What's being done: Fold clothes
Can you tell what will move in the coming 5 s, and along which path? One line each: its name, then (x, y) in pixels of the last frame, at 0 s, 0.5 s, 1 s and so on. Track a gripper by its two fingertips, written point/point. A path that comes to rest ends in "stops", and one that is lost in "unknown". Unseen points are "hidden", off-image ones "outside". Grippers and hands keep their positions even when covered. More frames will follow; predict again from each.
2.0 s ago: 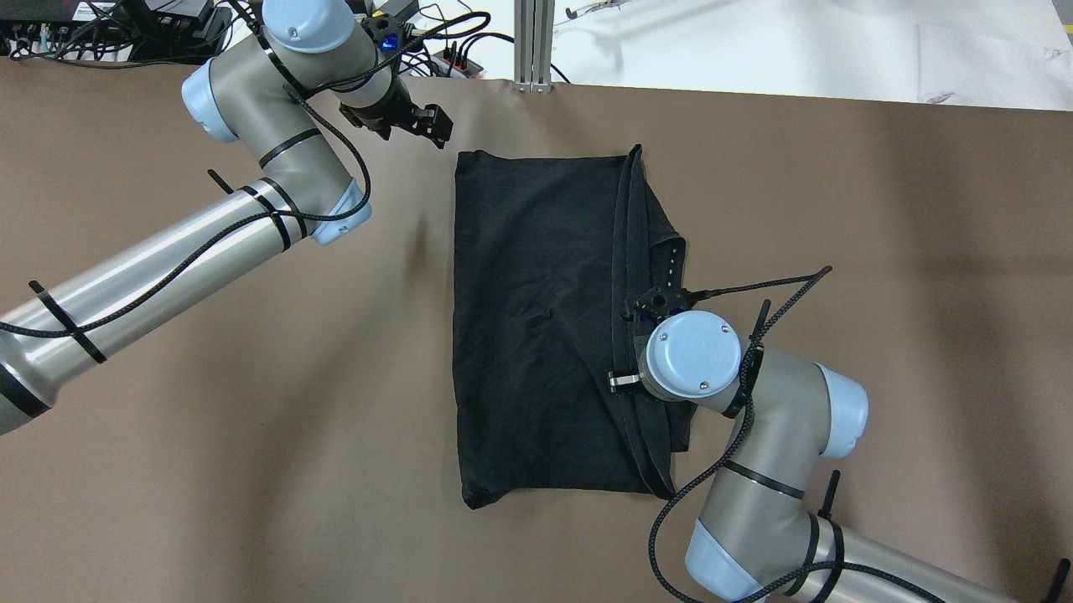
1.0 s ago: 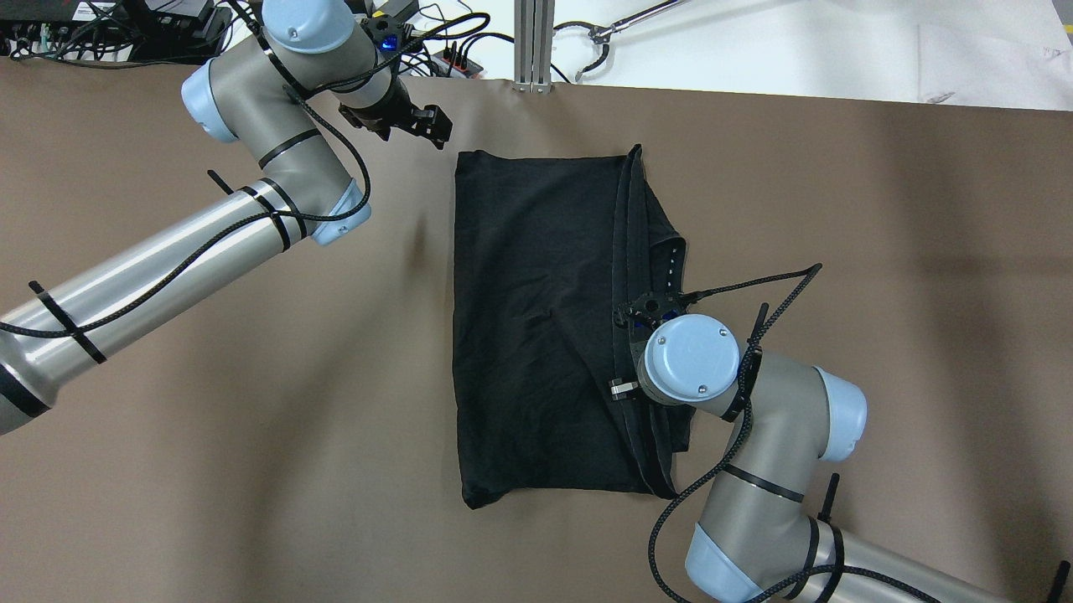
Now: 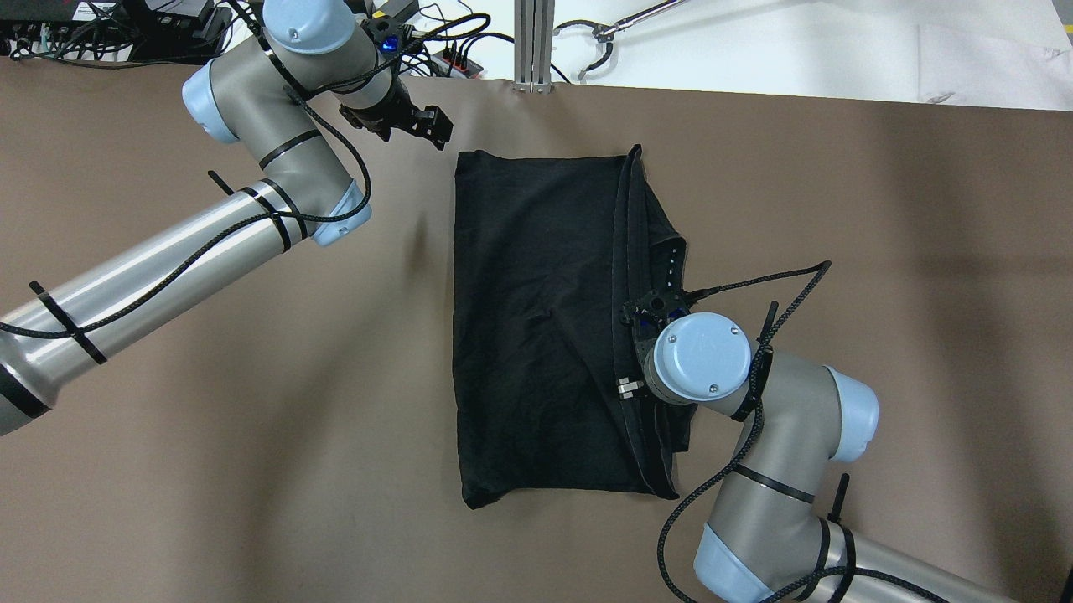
robot's right gripper: (656, 385)/(656, 385) (695, 396)/(696, 396) (692, 400)/(714, 395) (639, 405)/(698, 392) (621, 439)/(672, 425) (629, 445)/(658, 436) (639, 441)/(649, 438) (641, 439)/(642, 439) (633, 460)/(659, 451) (636, 465)/(655, 458) (643, 462)/(646, 461)

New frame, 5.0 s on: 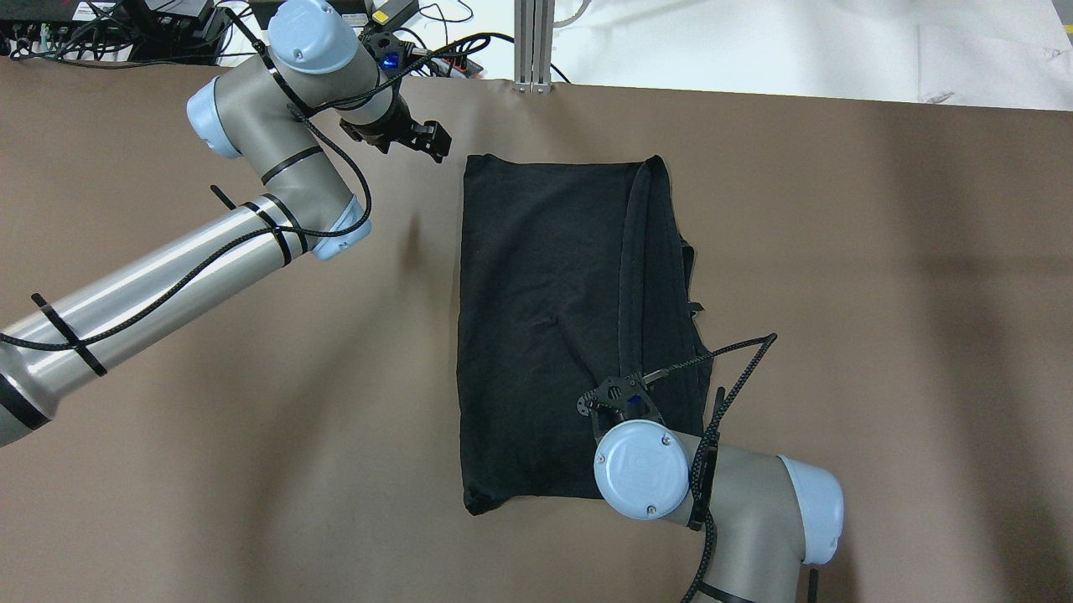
black t-shirt: (577, 333) (577, 333) (588, 349) stops
robot's right gripper: (644, 462)/(646, 461) (654, 463)/(655, 463) (704, 477)/(705, 477) (686, 461)/(714, 452) (661, 421)/(704, 409) (672, 404)/(705, 393) (712, 398)/(744, 385) (685, 370)/(721, 357) (634, 322)/(679, 310) (638, 295)/(690, 283) (674, 287)/(726, 275)

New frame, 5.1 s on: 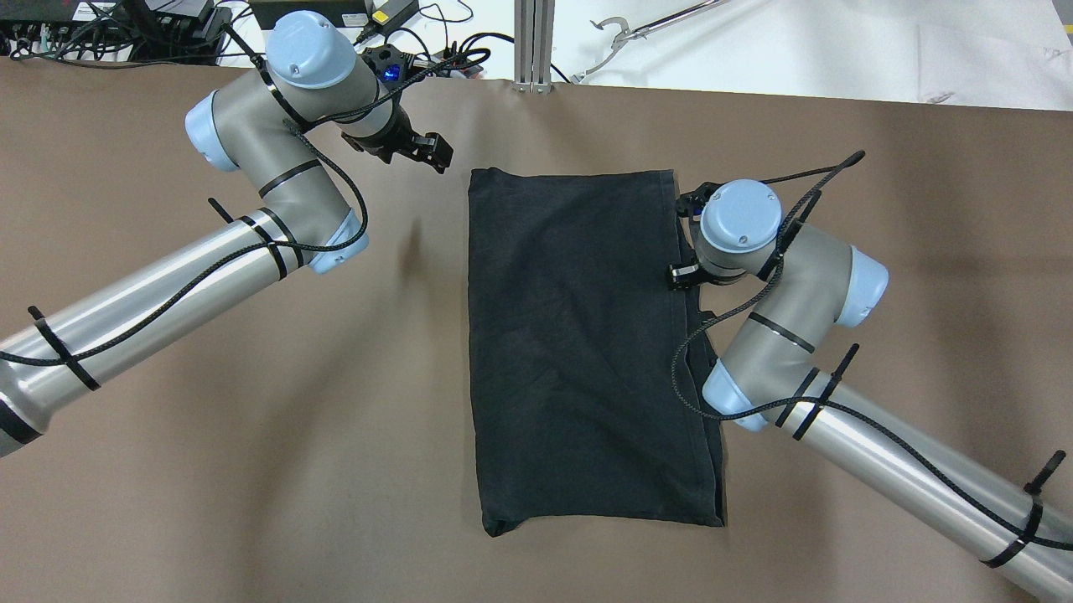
black t-shirt: (590, 352) (590, 352) (590, 352) (590, 352) (590, 352) (590, 352) (578, 354) (538, 357) (514, 357) stops
robot's left gripper: (394, 159)/(442, 168) (393, 160)/(442, 168) (404, 191)/(455, 193) (430, 286)/(481, 281) (450, 337)/(497, 332) (471, 342)/(486, 341) (466, 341)/(467, 341) (420, 338)/(421, 338) (390, 324)/(397, 324) (348, 333)/(389, 331) (296, 397)/(340, 387)
robot's right gripper: (687, 285)/(739, 273) (718, 271)/(770, 259) (714, 266)/(769, 259) (703, 257)/(760, 265) (704, 257)/(761, 267) (705, 257)/(761, 267) (707, 260)/(763, 269) (704, 260)/(761, 270) (696, 264)/(753, 274) (659, 312)/(718, 319) (620, 362)/(675, 385)

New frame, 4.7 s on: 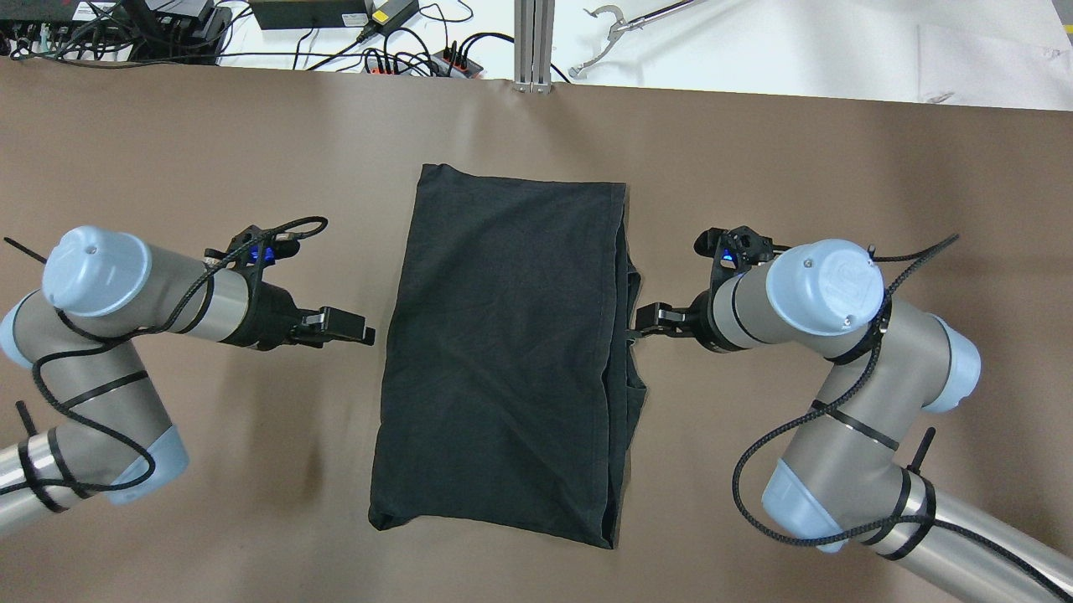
robot's left gripper: (326, 343)/(372, 340) (289, 424)/(333, 412) (316, 478)/(357, 454) (344, 504)/(386, 478) (363, 523)/(404, 498) (384, 513)/(421, 491) (377, 500)/(414, 477) (388, 493)/(407, 481) (402, 488)/(403, 488) stops
robot's right gripper: (646, 331)/(705, 341) (611, 370)/(665, 397) (605, 373)/(658, 403) (606, 373)/(658, 403) (607, 373)/(659, 403) (607, 372)/(659, 402) (607, 372)/(660, 402) (608, 370)/(660, 399) (609, 394)/(656, 426) (602, 433)/(647, 465) (599, 443)/(634, 473)

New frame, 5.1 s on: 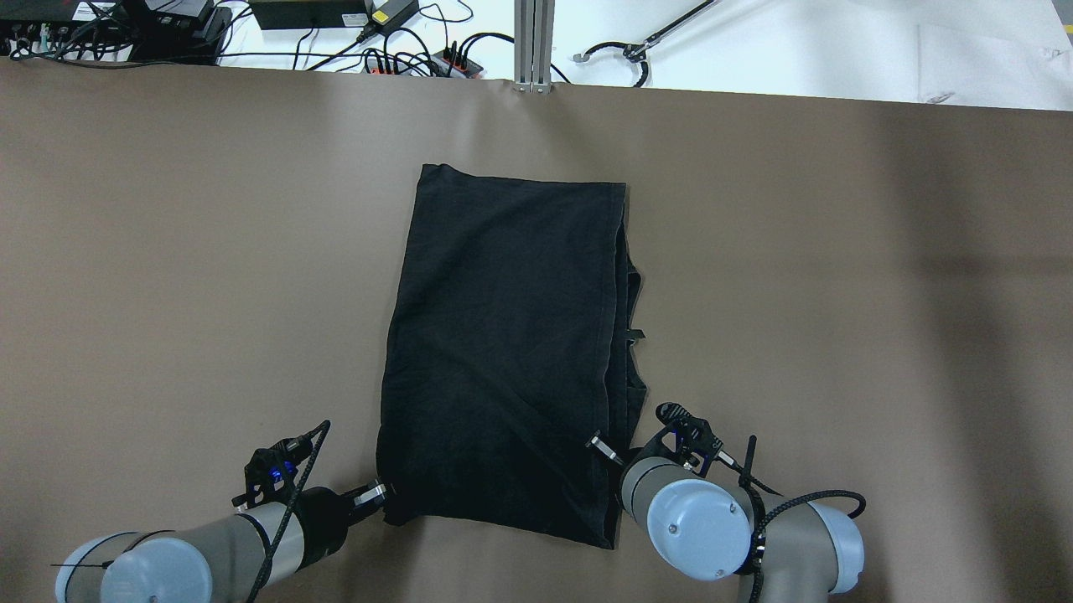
black t-shirt: (511, 357) (512, 357) (514, 359) (521, 387) (533, 399) (535, 332) (538, 326) (542, 319) (543, 305) stops
robot's left gripper: (402, 487)/(403, 486) (402, 485)/(403, 485) (406, 476)/(406, 475) (420, 498)/(421, 497) (417, 439)/(419, 439) (434, 258)/(435, 258) (445, 229)/(447, 229) (447, 224)/(454, 221) (418, 179)/(465, 159) (399, 177)/(453, 153) (392, 190)/(444, 170)
robot's right gripper: (599, 444)/(631, 472) (606, 454)/(613, 460) (604, 452)/(608, 456) (615, 485)/(619, 488) (637, 482)/(641, 486) (657, 336)/(661, 339) (650, 300)/(654, 302) (649, 281)/(659, 287) (642, 212)/(688, 241) (591, 269)/(630, 293) (616, 280)/(616, 280)

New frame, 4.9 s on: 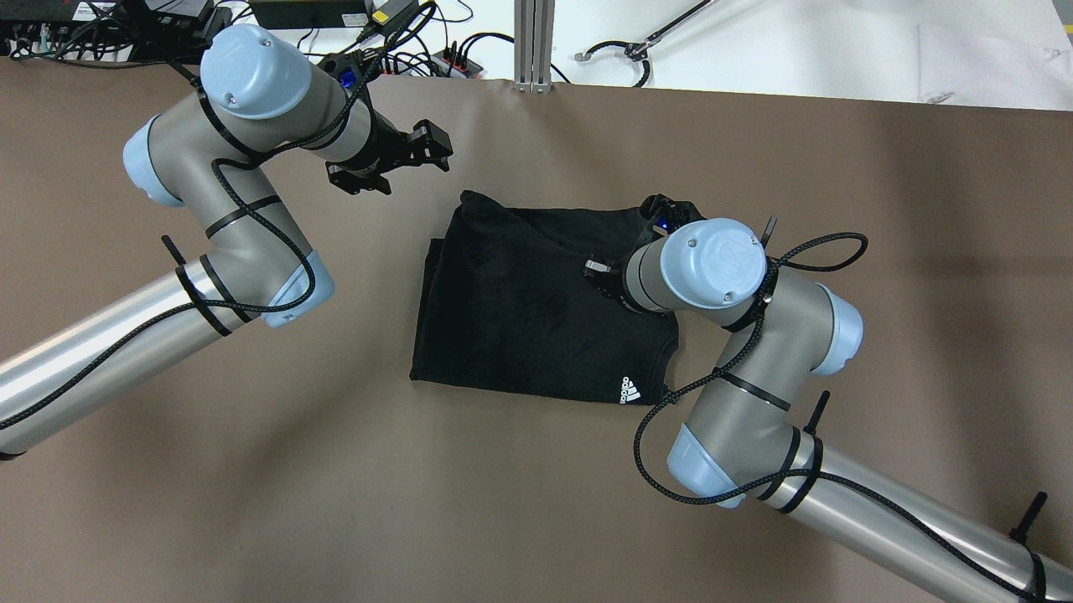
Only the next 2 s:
robot's left gripper: (392, 187)/(445, 166) (390, 189)/(441, 168) (300, 145)/(352, 133) outside/(67, 61) outside
robot's right gripper: (607, 290)/(611, 292) (648, 232)/(675, 242) (779, 225)/(842, 226) outside outside

